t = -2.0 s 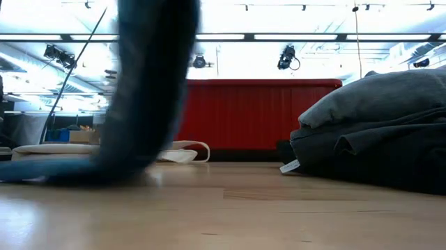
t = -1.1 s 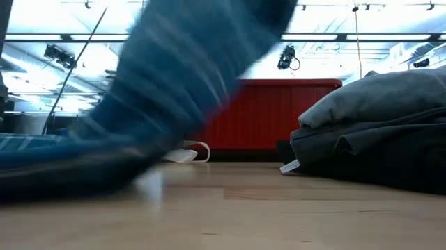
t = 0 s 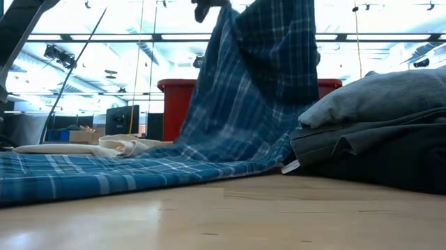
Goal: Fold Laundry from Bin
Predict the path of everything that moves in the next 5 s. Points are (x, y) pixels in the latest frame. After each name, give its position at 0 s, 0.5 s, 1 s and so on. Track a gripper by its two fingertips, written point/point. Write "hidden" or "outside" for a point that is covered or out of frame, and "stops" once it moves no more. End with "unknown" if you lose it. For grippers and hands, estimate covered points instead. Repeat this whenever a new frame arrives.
blue plaid pajama pants: (213, 118) (206, 119) (200, 119) (182, 117) (161, 115) (140, 112) (125, 116) (119, 111) (129, 106) (178, 108) (220, 122)
robot's left gripper: (231, 4)/(231, 4) (210, 34)/(210, 34) (201, 6)/(201, 6) outside outside outside (50, 55)/(50, 55) outside (20, 44)/outside (72, 47)/(51, 5) (83, 44)/(64, 1)
robot's right gripper: outside outside outside outside outside outside outside outside outside outside/(263, 32) outside

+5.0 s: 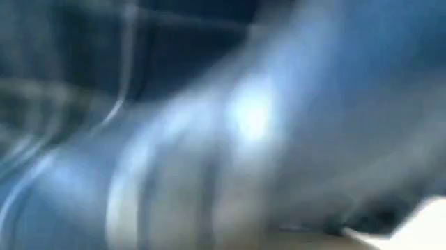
blue plaid pajama pants: (220, 122) (221, 123) (222, 124) (223, 125) (223, 125) (226, 134) (231, 148) (233, 156) stops
robot's left gripper: (83, 44)/(64, 1) (116, 90)/(94, 71) (153, 138)/(148, 132) (168, 152)/(167, 146) (163, 160)/(162, 157) (148, 164)/(148, 161) (164, 144)/(168, 137) (174, 104)/(177, 94) (204, 91)/(207, 72) (225, 92)/(231, 76) outside
robot's right gripper: outside (216, 1)/(254, 46) (262, 88)/(270, 92) (268, 135)/(271, 140) (254, 146)/(256, 151) (257, 162)/(257, 163) (250, 154)/(250, 154) (246, 138)/(248, 138) (249, 66)/(255, 79) (319, 9)/(314, 45) (282, 28)/(289, 58)

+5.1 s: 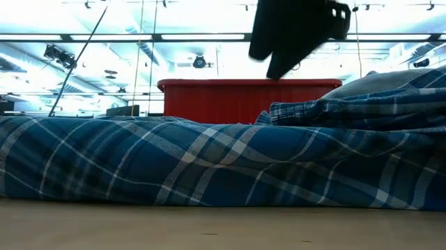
blue plaid pajama pants: (233, 156) (233, 160) (233, 165) (237, 152) (242, 140) (242, 140) (233, 161) (229, 167) (223, 170) (243, 135) (236, 128)
robot's right gripper: (263, 55)/(278, 74) (269, 145)/(295, 140) (292, 169)/(303, 164) (297, 123)/(300, 123) (318, 65)/(320, 70) (308, 52)/(318, 69) (314, 61)/(327, 85) (309, 129)/(319, 143) (316, 148)/(317, 149) outside outside

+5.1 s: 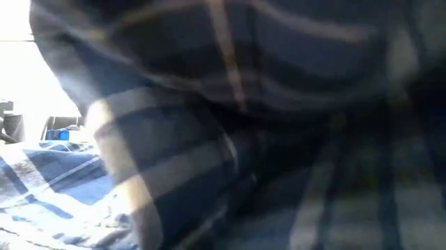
blue plaid pajama pants: (233, 128) (229, 126) (223, 125) (223, 125) (223, 125) (223, 125) (223, 125) (223, 125) (223, 125) (223, 125) (226, 111)
robot's left gripper: outside outside (163, 82)/(163, 75) (168, 125)/(172, 115) (182, 121)/(186, 111) (182, 119)/(186, 108) (178, 115)/(181, 99) (192, 91)/(191, 71) (187, 90)/(180, 71) (180, 71)/(180, 70) outside
robot's right gripper: outside outside (245, 22)/(251, 39) (241, 99)/(245, 110) (239, 136)/(251, 143) (242, 160)/(252, 164) (249, 167)/(250, 167) (229, 87)/(229, 88) (227, 40)/(227, 40) (226, 24)/(226, 25) outside

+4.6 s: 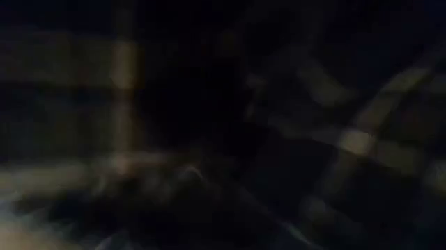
blue plaid pajama pants: (223, 125) (226, 108) (214, 91) (186, 77) (207, 79) (205, 75) (184, 73) (180, 72) (203, 73) (287, 94) (286, 85)
robot's left gripper: (184, 44)/(184, 43) outside outside outside outside outside outside outside outside outside outside
robot's right gripper: (229, 16)/(228, 17) outside outside outside outside outside outside outside outside outside outside

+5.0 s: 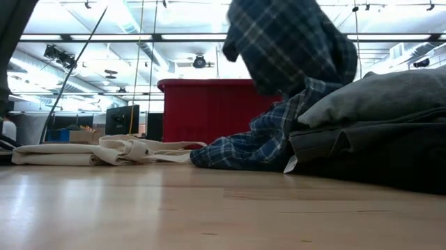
blue plaid pajama pants: (286, 85) (255, 94) (223, 104) (194, 112) (171, 118) (148, 124) (148, 131) (153, 138) (157, 142) (164, 125) (105, 87)
robot's left gripper: outside (201, 8)/(201, 8) (174, 62)/(174, 62) (145, 42)/(145, 42) (111, 21)/(111, 21) (47, 74)/(47, 73) (90, 34)/(87, 14) (173, 51)/(174, 39) (233, 120)/(241, 108) (193, 65)/(193, 65) outside
robot's right gripper: outside (219, 1)/(219, 2) (195, 45)/(195, 46) (193, 40)/(194, 44) (256, 25)/(253, 47) (272, 81)/(269, 97) (263, 71)/(262, 85) (240, 30)/(243, 42) (259, 0)/(262, 14) outside/(266, 12) outside

